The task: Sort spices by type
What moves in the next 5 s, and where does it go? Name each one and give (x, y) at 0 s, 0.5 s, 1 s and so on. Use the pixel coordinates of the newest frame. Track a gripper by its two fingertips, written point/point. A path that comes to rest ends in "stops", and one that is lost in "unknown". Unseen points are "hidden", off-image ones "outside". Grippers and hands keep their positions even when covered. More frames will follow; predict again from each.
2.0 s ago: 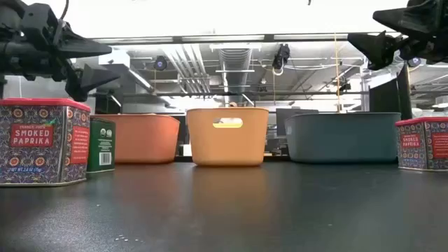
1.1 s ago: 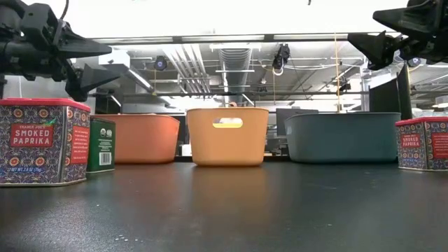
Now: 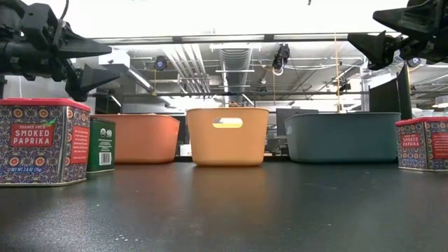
robot's left gripper: (120, 77)/(113, 56) (120, 77)/(113, 55) (120, 77)/(113, 55) (120, 77)/(113, 56) (121, 68)/(113, 43) (118, 40)/(107, 12) (131, 47)/(124, 17) (142, 72)/(160, 57) (104, 72)/(125, 67) (87, 107)/(114, 101) (83, 129)/(107, 130)
robot's right gripper: (370, 24)/(346, 45) (370, 24)/(346, 44) (370, 24)/(346, 45) (370, 24)/(346, 45) (370, 21)/(346, 42) (350, 18)/(337, 44) (319, 25)/(319, 46) (324, 38)/(325, 57) (327, 44)/(328, 62) stops

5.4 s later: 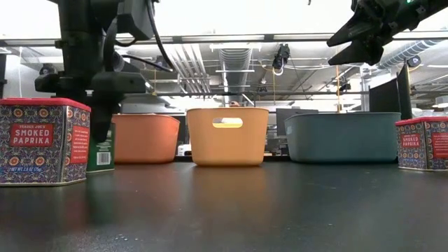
green spice tin: (95, 145) (155, 75) (213, 36) (221, 80) (230, 118) (228, 130) (227, 133) hidden hidden hidden hidden
robot's left gripper: (87, 140)/(99, 142) (148, 71)/(155, 68) (213, 22)/(218, 18) (215, 81)/(216, 81) (229, 116)/(228, 116) (226, 128)/(225, 128) (225, 131)/(225, 131) (223, 137)/(223, 137) (222, 140)/(222, 139) (220, 134)/(220, 134) (226, 109)/(228, 107)
robot's right gripper: (328, 45)/(329, 63) (330, 49)/(331, 66) (331, 51)/(332, 67) (339, 61)/(339, 76) (341, 69)/(343, 84) (343, 75)/(345, 89) stops

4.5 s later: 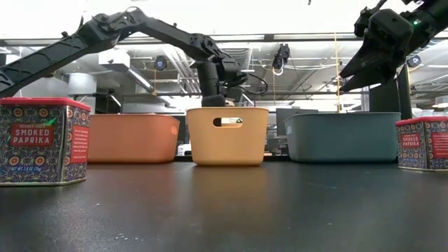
robot's left gripper: (220, 134)/(220, 134) (226, 109)/(228, 107) (251, 48)/(250, 45) (225, 37)/(222, 31) (191, 27)/(190, 19) (152, 33)/(150, 21) (160, 43)/(161, 40) (156, 46)/(152, 47) (146, 11)/(144, 10) (135, 47)/(134, 47) (135, 35)/(134, 35)
robot's right gripper: (344, 76)/(345, 90) (344, 76)/(345, 90) (343, 76)/(345, 90) (342, 75)/(345, 90) (343, 76)/(345, 91) (343, 77)/(346, 91) (342, 76)/(347, 92) (339, 77)/(347, 96) (318, 56)/(332, 81) (395, 51)/(415, 57) (417, 69)/outside

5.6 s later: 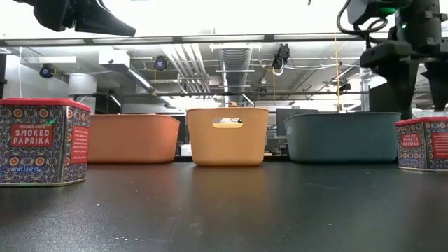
smoked paprika tin with red lid: (427, 143) (426, 143) (418, 139) (380, 114) (300, 80) (311, 90) (338, 109) (349, 122) (348, 127) hidden hidden
robot's right gripper: (414, 104)/outside (416, 125)/outside (419, 132)/(440, 130) (372, 94)/(390, 98) (294, 70)/(307, 74) (305, 86)/(317, 85) (337, 110)/(349, 108) (347, 123)/(359, 120) (346, 127)/(358, 126) (348, 134)/(360, 132) (345, 136)/(359, 134)

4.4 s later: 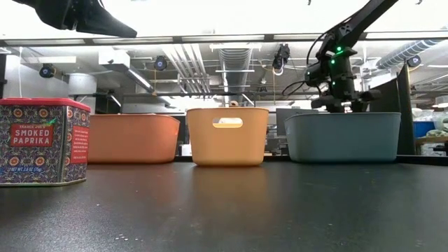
robot's left gripper: (137, 35)/(137, 35) (137, 34)/(137, 34) (137, 33)/(137, 34) (137, 33)/(137, 34) (137, 36)/(138, 35) (139, 33)/(139, 28) outside outside (254, 11)/(258, 6) (332, 3)/outside outside
robot's right gripper: (347, 132)/(359, 130) (346, 136)/(358, 134) (345, 136)/(358, 134) (334, 118)/(349, 117) (310, 71)/(320, 73) (299, 30)/(303, 34) (335, 8)/(330, 13) outside/(376, 0) outside outside outside

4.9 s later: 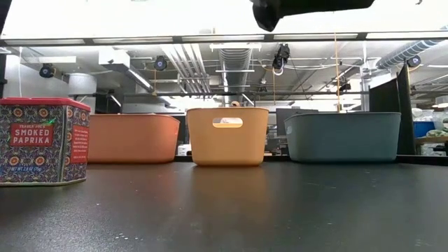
whitish spice container: hidden hidden hidden (447, 126) (447, 126) hidden hidden (318, 46) (214, 50) (156, 80) (147, 110)
robot's left gripper: outside outside outside outside outside outside outside outside (188, 16)/(194, 11) (147, 64)/(157, 64) (149, 102)/(159, 102)
robot's right gripper: outside outside outside outside outside outside outside (379, 10)/(379, 10) (298, 49)/(298, 49) (281, 75)/(281, 75) (279, 90)/(279, 90)

